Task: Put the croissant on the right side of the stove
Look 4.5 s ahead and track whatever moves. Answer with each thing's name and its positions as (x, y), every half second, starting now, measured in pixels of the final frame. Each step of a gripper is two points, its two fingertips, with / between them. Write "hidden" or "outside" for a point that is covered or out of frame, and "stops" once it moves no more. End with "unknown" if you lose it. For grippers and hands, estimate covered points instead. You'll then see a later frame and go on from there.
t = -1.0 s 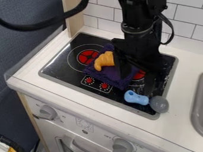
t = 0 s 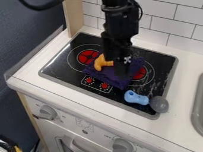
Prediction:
orange toy croissant: (109, 61) (109, 61) (109, 61) (111, 60) (115, 60) (126, 60) (156, 60) (164, 78) (156, 80) (156, 86)
black robot gripper: (109, 60)/(121, 76) (109, 53)/(116, 66) (110, 53)/(113, 63) (111, 58)/(114, 68) (114, 60)/(116, 69) (125, 60)/(127, 70) (156, 61)/(158, 71) (163, 79)/(165, 89) (155, 83)/(157, 95) (154, 85)/(156, 96)

